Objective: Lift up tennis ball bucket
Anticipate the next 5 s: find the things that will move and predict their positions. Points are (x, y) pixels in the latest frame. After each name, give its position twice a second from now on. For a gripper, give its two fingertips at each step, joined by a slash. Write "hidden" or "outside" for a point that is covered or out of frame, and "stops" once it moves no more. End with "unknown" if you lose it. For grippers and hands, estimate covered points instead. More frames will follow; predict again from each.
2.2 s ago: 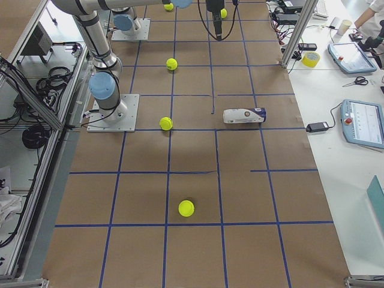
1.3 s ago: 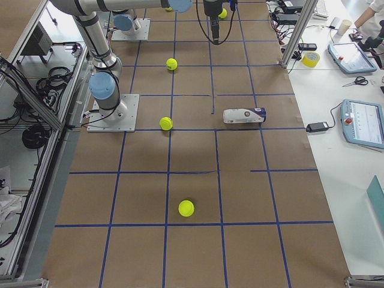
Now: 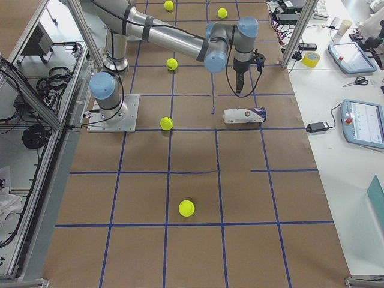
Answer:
white and blue tennis ball can: (244, 116) (244, 116) (244, 116) (245, 115) (245, 116) (245, 109) (244, 94) (244, 79) (240, 66) (233, 57) (229, 55)
left gripper: (239, 93)/(238, 83) (243, 108)/(242, 98) (248, 122)/(246, 112) (248, 124)/(247, 113) (248, 124)/(246, 114) (247, 116)/(245, 107) (246, 101)/(244, 92) (245, 86)/(244, 77) (241, 73)/(239, 64) (235, 63)/(232, 56) (233, 58)/(227, 53)

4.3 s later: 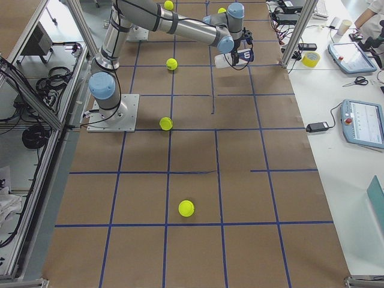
white and blue tennis ball can: (234, 58) (230, 56) (226, 53) (222, 51) (220, 50) (217, 49) (215, 48) (214, 48) (212, 48) (211, 48) (209, 48)
left gripper: (235, 65)/(233, 57) (233, 60)/(229, 54) (231, 55)/(224, 50) (229, 50)/(219, 47) (226, 49)/(216, 47) (224, 48)/(213, 46) (221, 46)/(210, 46) (219, 46)/(208, 46) (218, 46)/(207, 46) (219, 47)/(209, 46) (226, 48)/(217, 45)

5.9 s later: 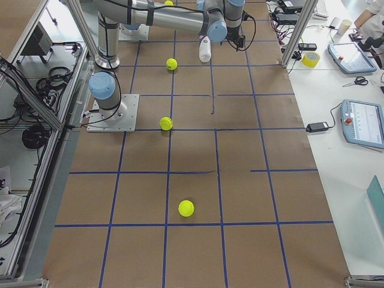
left gripper: (238, 50)/(232, 44) (228, 48)/(223, 41) (219, 46)/(215, 39) (212, 45)/(210, 38) (210, 45)/(208, 38) (207, 45)/(207, 38) stops

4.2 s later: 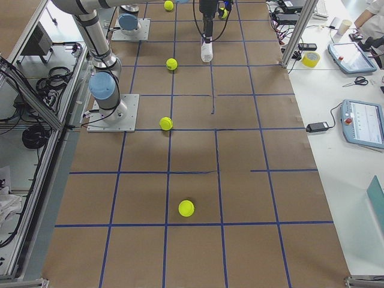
white and blue tennis ball can: (206, 48) (207, 48) (208, 48) (209, 49) (212, 46) (215, 43) (219, 38) (222, 33) (226, 28) (230, 30) (233, 32)
right gripper: (202, 41)/(212, 41) (202, 40)/(212, 40) (203, 40)/(213, 40) (203, 40)/(214, 40) (207, 35)/(217, 35) (211, 30)/(221, 30) (215, 24)/(225, 25) (219, 19)/(229, 20) (223, 14)/(233, 15) (227, 17)/(237, 18) (230, 20)/(241, 21)

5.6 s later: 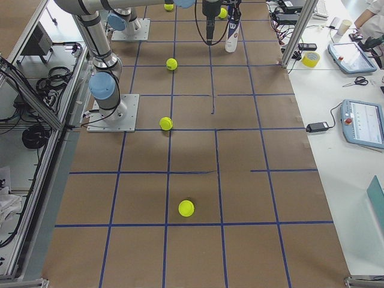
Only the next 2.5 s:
right gripper: (230, 22)/(240, 23) (229, 18)/(239, 19) (228, 12)/(236, 12) outside outside outside

